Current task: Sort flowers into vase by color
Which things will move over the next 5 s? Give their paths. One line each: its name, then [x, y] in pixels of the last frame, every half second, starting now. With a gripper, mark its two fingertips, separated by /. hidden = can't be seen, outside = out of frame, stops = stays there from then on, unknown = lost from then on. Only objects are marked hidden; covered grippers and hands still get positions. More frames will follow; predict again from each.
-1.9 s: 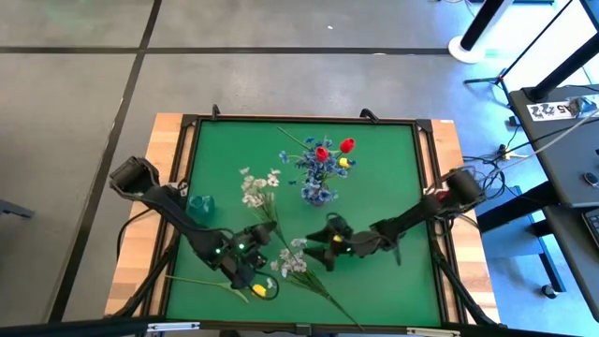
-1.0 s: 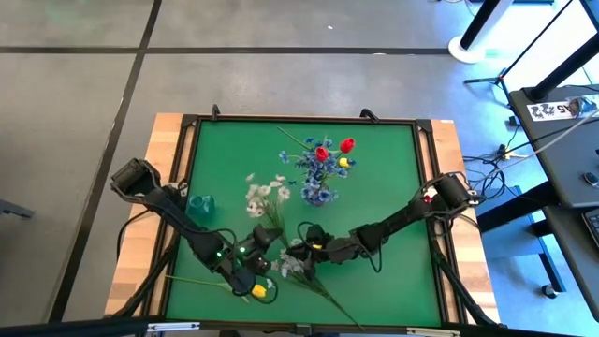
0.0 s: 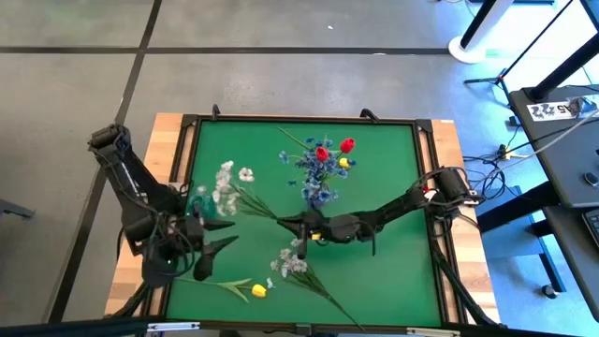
white flower bunch: [247, 201] [245, 214] [243, 217] [241, 208] [239, 199] [200, 170] [187, 168] [192, 179] [196, 184] [207, 194] [228, 208]
teal glass vase: [201, 209] [201, 209] [201, 209] [201, 209] [201, 209] [201, 209] [201, 209] [203, 211] [206, 220] [207, 233] [206, 242]
robot's left gripper: [235, 225]/[238, 237] [253, 225]/[255, 236] [272, 225]/[269, 238] [268, 219]/[266, 230] [255, 206]/[255, 207] [204, 178]/[204, 178] [190, 181]/[189, 182] [201, 193]/[201, 194] [202, 200]/[202, 201] [208, 207]/[207, 208] [232, 225]/[232, 226]
robot's right gripper: [278, 222]/[278, 222] [275, 234]/[275, 233] [274, 232]/[274, 231] [274, 231]/[274, 228] [275, 242]/[277, 227] [276, 241]/[281, 222] [278, 232]/[285, 215] [278, 231]/[285, 215] [278, 232]/[285, 215] [278, 233]/[285, 216] [281, 239]/[287, 221]

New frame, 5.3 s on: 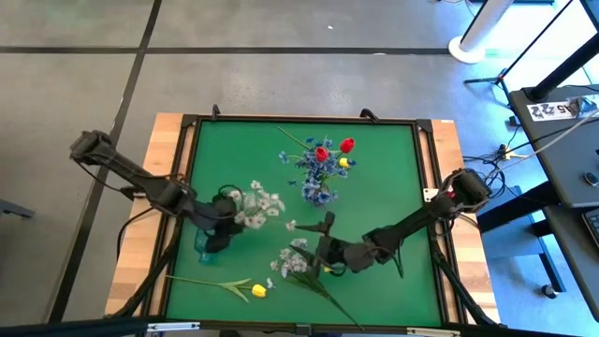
white flower bunch: [248, 218] [260, 231] stops
robot's left gripper: [242, 227]/[242, 232] [211, 233]/[219, 242] [197, 230]/[213, 237] [199, 233]/[215, 240] [201, 223]/[215, 231] [204, 222]/[217, 232] [202, 218]/[216, 227] [212, 216]/[225, 226] [214, 214]/[223, 222] stops
robot's right gripper: [289, 244]/[295, 226] [299, 247]/[302, 231] [310, 264]/[308, 248] [317, 268]/[313, 253] stops

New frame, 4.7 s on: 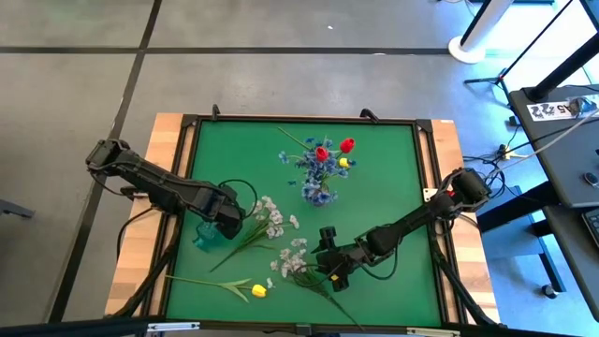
teal glass vase: [209, 235] [209, 235] [209, 240] [206, 242] [203, 242] [198, 242] [201, 247] [205, 252] [210, 257] [257, 256] [283, 250]
robot's left gripper: [213, 212]/[223, 222] [211, 211]/[225, 222] [211, 220]/[229, 233] [203, 230]/[220, 241] [189, 239]/[205, 249] [195, 237]/[210, 247] [195, 237]/[206, 250] [192, 230]/[201, 245] [211, 252]/[220, 264] [269, 250]/[281, 252] [283, 250]/[291, 250]
robot's right gripper: [315, 270]/[312, 254] [315, 270]/[312, 254] [316, 272]/[313, 256] [316, 272]/[313, 256] [315, 272]/[313, 255] [314, 270]/[313, 253] [314, 270]/[313, 254] [309, 268]/[308, 251] [298, 273]/[299, 256] [288, 273]/[288, 268] [283, 264]/[280, 258]

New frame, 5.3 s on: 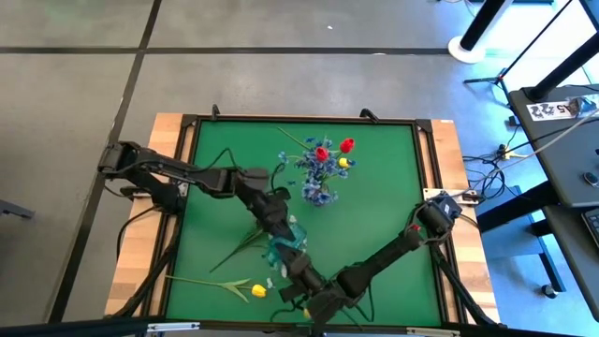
teal glass vase: [286, 245] [273, 231] [259, 223] [246, 221] [246, 218] [245, 231] [245, 243] [257, 252] [290, 246] [325, 238] [321, 252]
robot's left gripper: [287, 242]/[292, 241] [275, 225]/[273, 226] [260, 222]/[253, 221] [252, 219]/[243, 219] [257, 208]/[247, 210] [257, 196]/[246, 200] [255, 182]/[243, 186] [216, 154]/[198, 169] [207, 164]/[185, 180] [216, 162]/[199, 181] [238, 193]/[223, 213]
robot's right gripper: [277, 246]/[276, 238] [269, 235]/[261, 229] [255, 221]/[243, 219] [242, 213]/[232, 212] [242, 213]/[233, 210] [243, 215]/[233, 213] [242, 225]/[232, 221] [250, 257]/[247, 234] [287, 251]/[296, 232] [313, 241]/[321, 224] [311, 262]/[314, 241]

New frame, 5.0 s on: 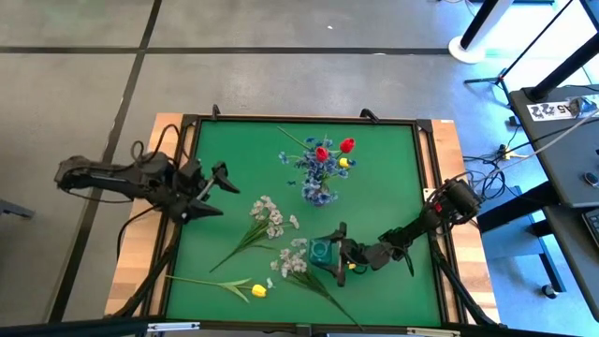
white flower bunch: [306, 277] [306, 277] [306, 277] [306, 277] [306, 277] [308, 281] [317, 294] [328, 290] [319, 295] [306, 293] [288, 284]
robot's left gripper: [238, 193]/[222, 213] [243, 200]/[229, 220] [242, 215]/[227, 234] [246, 232]/[232, 252] [256, 247]/[244, 269] [259, 251]/[248, 272] stops
robot's right gripper: [311, 262]/[314, 241] [313, 263]/[316, 241] [316, 272]/[317, 247] [313, 268]/[314, 240] [321, 303]/[324, 277] [331, 307]/[333, 295] [364, 292]/[364, 291] [351, 305]/[350, 286] [324, 304]/[324, 285] [314, 276]/[314, 274] [288, 284]/[288, 282]

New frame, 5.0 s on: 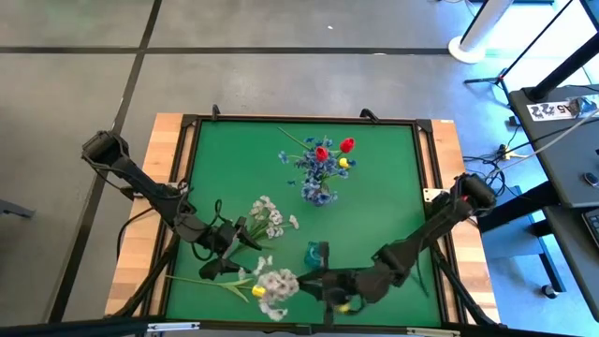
white flower bunch: [260, 231] [260, 231] [260, 231] [259, 230] [259, 229] [260, 228] [264, 232] [275, 252] [293, 275] [304, 292] [300, 289]
white flower bunch: [285, 286] [317, 252] [326, 242] [318, 238] [315, 236] [314, 234] [308, 241] [302, 244] [302, 241] stops
robot's left gripper: [261, 251]/[250, 272] [257, 240]/[254, 260] [256, 235]/[256, 253] [253, 242]/[254, 259] [243, 228]/[248, 246] [242, 226]/[248, 241] [252, 231]/[253, 231] [242, 273]/[242, 274] [264, 290]/[264, 290] [283, 285]/[283, 285] [284, 286]/[282, 291]
robot's right gripper: [289, 284]/[289, 282] [310, 251]/[311, 250] [319, 244]/[319, 243] [312, 240]/[313, 236] [308, 241]/[315, 222] [318, 244]/[329, 221] [323, 267]/[329, 243] [356, 312]/[353, 285] [321, 302]/[321, 277] [288, 299]/[288, 277] [286, 287]/[286, 286]

